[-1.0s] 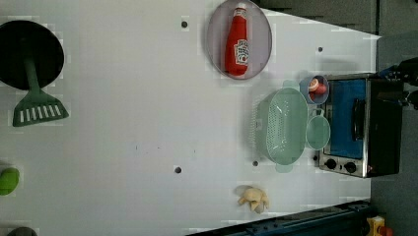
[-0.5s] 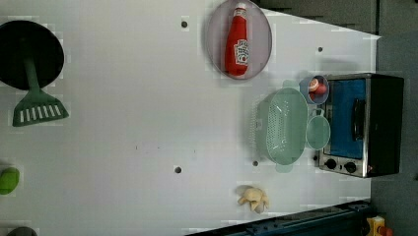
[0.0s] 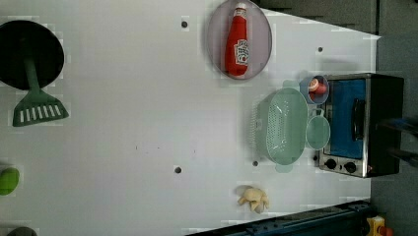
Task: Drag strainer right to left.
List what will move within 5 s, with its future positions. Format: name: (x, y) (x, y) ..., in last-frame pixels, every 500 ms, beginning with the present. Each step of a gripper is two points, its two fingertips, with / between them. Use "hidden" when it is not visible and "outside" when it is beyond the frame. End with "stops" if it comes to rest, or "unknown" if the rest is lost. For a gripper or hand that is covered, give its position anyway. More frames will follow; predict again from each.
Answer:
green oval strainer: (281, 126) (281, 126) (281, 126) (280, 125) (269, 125) (251, 128) (233, 131) (220, 128) (207, 122) (189, 121) (164, 129)
black robot gripper: (377, 125)/(388, 151) (295, 120)/(306, 146) (274, 115)/(278, 142) (268, 111)/(266, 139) (256, 110)/(255, 139) (235, 113)/(237, 143) (215, 116)/(218, 148) (200, 110)/(202, 142) (185, 105)/(187, 139) (165, 100)/(165, 138) (135, 115)/(142, 150)

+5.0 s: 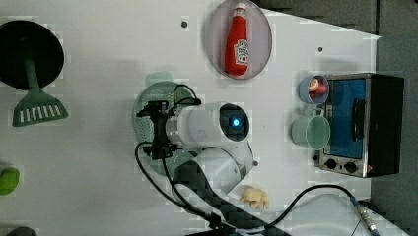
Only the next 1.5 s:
green oval strainer: (165, 128) (157, 133) stops
black robot gripper: (137, 115)/(144, 150) (137, 112)/(144, 148) (164, 102)/(176, 137) (298, 66)/(310, 102)

